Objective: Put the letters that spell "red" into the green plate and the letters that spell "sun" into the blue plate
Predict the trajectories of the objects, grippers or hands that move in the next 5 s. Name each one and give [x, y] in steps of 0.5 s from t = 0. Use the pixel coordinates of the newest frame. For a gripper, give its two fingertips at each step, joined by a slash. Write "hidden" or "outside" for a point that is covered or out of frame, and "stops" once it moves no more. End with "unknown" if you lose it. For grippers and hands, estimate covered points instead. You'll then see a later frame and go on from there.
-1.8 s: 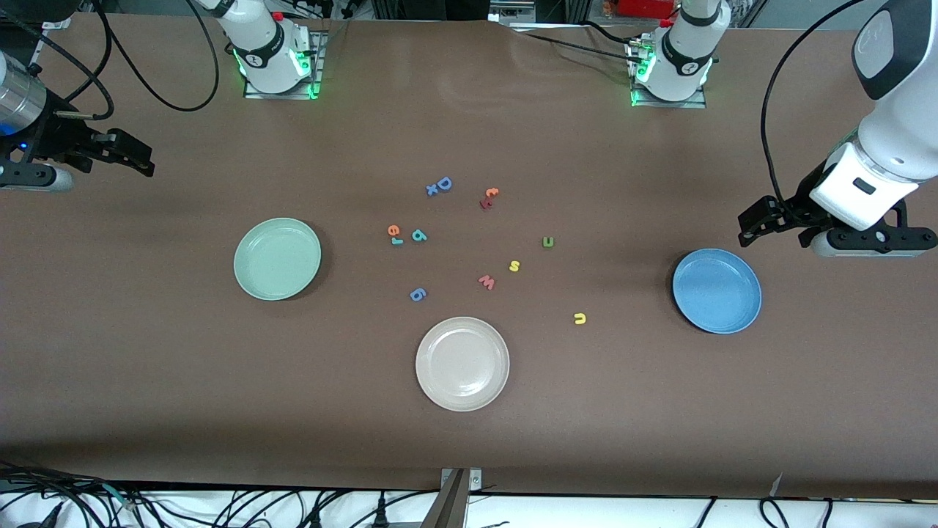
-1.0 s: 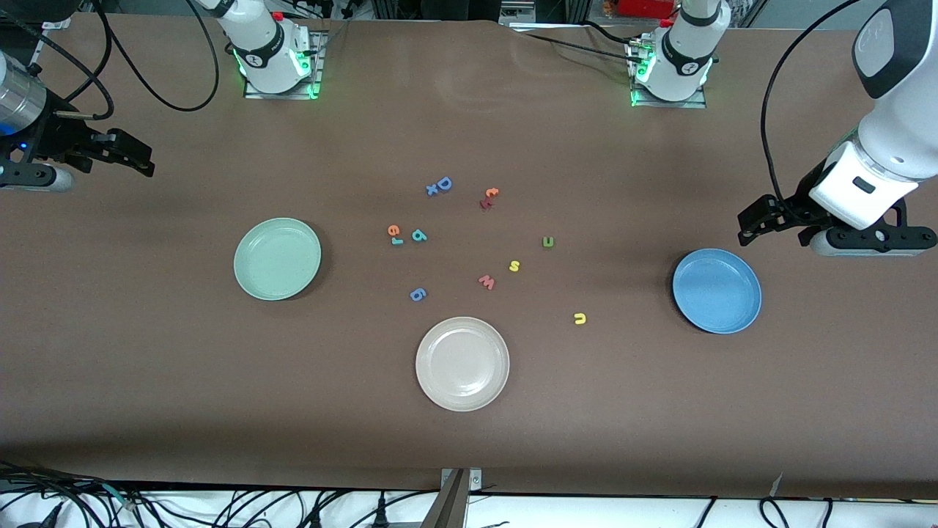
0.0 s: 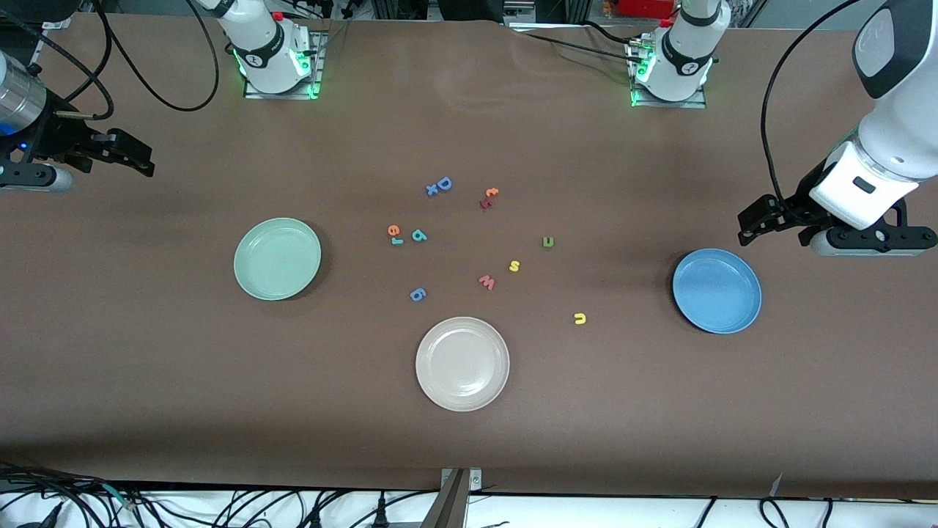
robot's left gripper: [742, 239]/[797, 239] [745, 240]/[799, 239] [746, 243]/[800, 242] [732, 245]/[785, 245] [681, 270]/[730, 271] [621, 301]/[662, 299] [588, 316]/[625, 310] [577, 323]/[612, 314] [565, 320]/[600, 313] stops
robot's right gripper: [93, 168]/[150, 171] [93, 168]/[150, 171] [104, 163]/[161, 166] [163, 170]/[217, 171] [264, 187]/[313, 195] [350, 210]/[388, 225] [399, 221]/[427, 241] [407, 226]/[427, 244] [416, 231]/[426, 239] [412, 233]/[421, 241] [347, 234]/[360, 241]

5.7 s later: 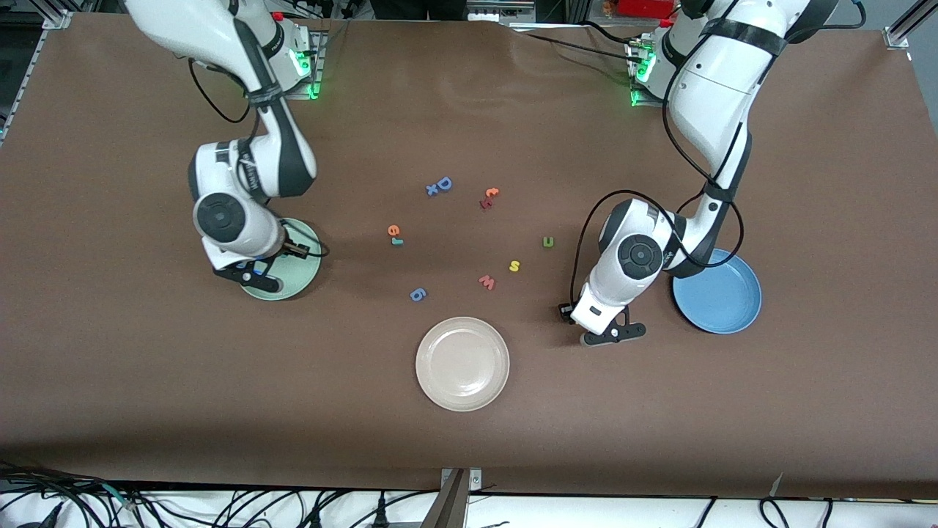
yellow letter n: hidden hidden hidden hidden [712, 307] hidden hidden hidden hidden hidden [698, 292]
robot's left gripper: [570, 319]/[586, 315] [571, 318]/[583, 316] [587, 327]/[598, 325] [635, 332]/[647, 332] [684, 324]/[697, 325] [704, 288]/[716, 289] [690, 288]/[713, 290] [656, 294]/[696, 298] [581, 278]/[620, 278] [537, 259]/[576, 257] [516, 256]/[553, 255]
robot's right gripper: [279, 246]/[293, 251] [269, 250]/[287, 256] [285, 242]/[323, 250] [342, 240]/[376, 240] [378, 245]/[402, 242] [385, 243]/[404, 241] [389, 244]/[400, 242] [349, 249]/[361, 247] [283, 256]/[295, 253] [281, 252]/[293, 250] [286, 249]/[307, 245]

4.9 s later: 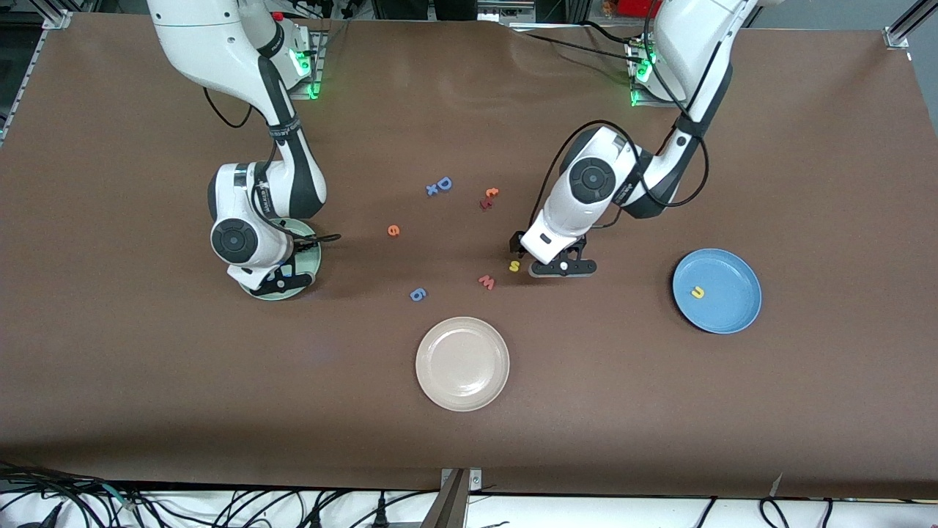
orange letter e: [393, 230] [393, 230] [393, 230] [393, 230] [393, 230] hidden hidden hidden hidden [286, 269] [286, 270]
robot's left gripper: [519, 254]/[556, 253] [504, 267]/[541, 267] [503, 272]/[538, 274] [497, 265]/[532, 268] [503, 263]/[535, 268] [508, 265]/[528, 268] [514, 267]/[522, 268] [531, 278]/[540, 279] [640, 296]/[650, 299] [707, 293]/[717, 296] [703, 287]/[727, 296]
robot's right gripper: [287, 249]/[303, 246] [279, 249]/[315, 243] [334, 227]/[368, 233] [377, 221]/[406, 234] [380, 225]/[402, 236] [386, 229]/[396, 234] [367, 232]/[378, 236] [307, 241]/[320, 243] [265, 261]/[278, 262] [260, 264]/[295, 267] [254, 252]/[295, 252]

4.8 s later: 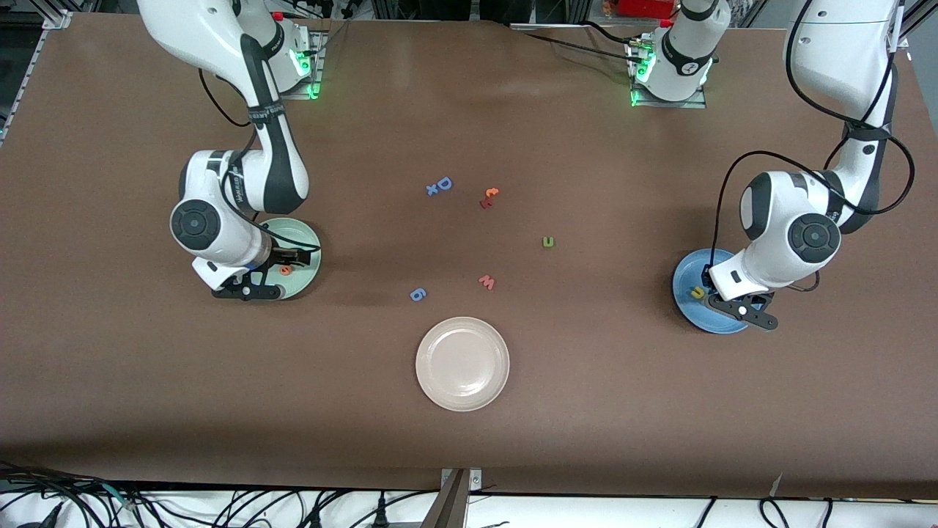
robot's left gripper: [710, 289]/[725, 295] [647, 278]/[685, 288] [555, 246]/[594, 247] [538, 235]/[575, 235] [538, 239]/[570, 237] [535, 245]/[566, 242] [531, 242]/[562, 239] [534, 242]/[558, 240] [541, 243]/[553, 242] [556, 253]/[566, 252] [659, 281]/[671, 283]
robot's right gripper: [259, 261]/[299, 262] [222, 220]/[267, 218] [172, 211]/[226, 208] [128, 204]/[185, 201] [115, 183]/[171, 179] [99, 163]/[157, 161] [103, 169]/[159, 169] [111, 172]/[166, 173] stops

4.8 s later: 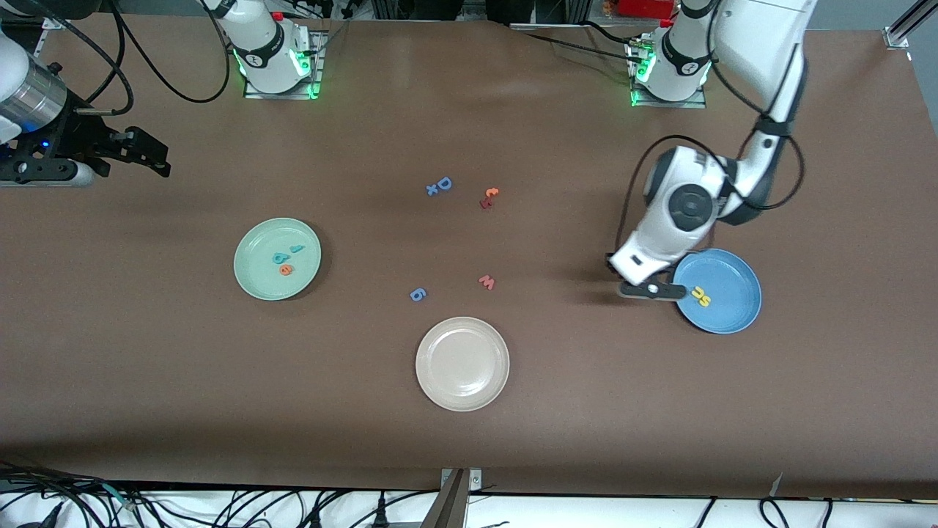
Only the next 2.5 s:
robot's left gripper: [619, 273]/[630, 274] [706, 282]/[718, 285] [704, 279]/[732, 286] [738, 263]/[788, 272] [785, 235]/[845, 244] [776, 234]/[834, 242]

